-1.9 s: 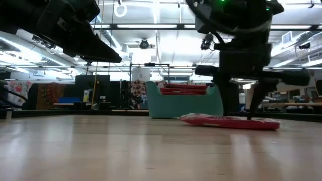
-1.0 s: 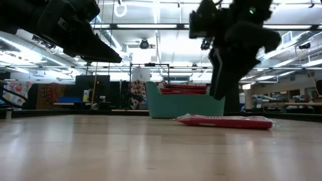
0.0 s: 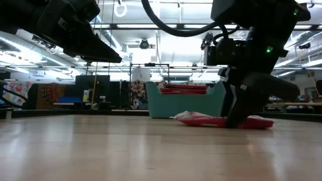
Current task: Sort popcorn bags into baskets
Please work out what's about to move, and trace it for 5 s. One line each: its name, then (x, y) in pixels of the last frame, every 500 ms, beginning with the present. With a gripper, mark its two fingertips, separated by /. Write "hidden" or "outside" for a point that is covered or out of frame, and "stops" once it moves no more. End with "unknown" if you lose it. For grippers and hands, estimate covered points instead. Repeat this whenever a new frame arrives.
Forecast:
red popcorn bag: (223, 121) (218, 114) (195, 63) (188, 70) (184, 80) (185, 83) stops
robot's left gripper: (122, 60)/(120, 58) (122, 60)/(120, 58) (122, 60)/(120, 58) (122, 60)/(120, 58) (122, 60)/(120, 58) (122, 60)/(120, 58) (121, 61)/(120, 59) (112, 50)/(110, 48) (104, 35)/(103, 32) (90, 34)/(90, 33) (85, 37)/(85, 37)
robot's right gripper: (230, 129)/(225, 122) (222, 113)/(221, 112) (199, 61)/(198, 61) (190, 63)/(189, 63) (189, 81)/(189, 81) (187, 82)/(186, 80) (186, 76)/(185, 71) (198, 62)/(198, 61) (209, 64)/(211, 64) (217, 53)/(217, 57) (228, 51)/(227, 56)

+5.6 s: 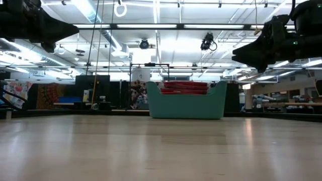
robot's left gripper: (80, 30)/(80, 30) (79, 33)/(79, 32) (64, 29)/(64, 29) (62, 34)/(62, 33) stops
robot's right gripper: (232, 52)/(231, 58) (235, 53)/(235, 60) (243, 48)/(244, 54) (244, 46)/(246, 53) stops

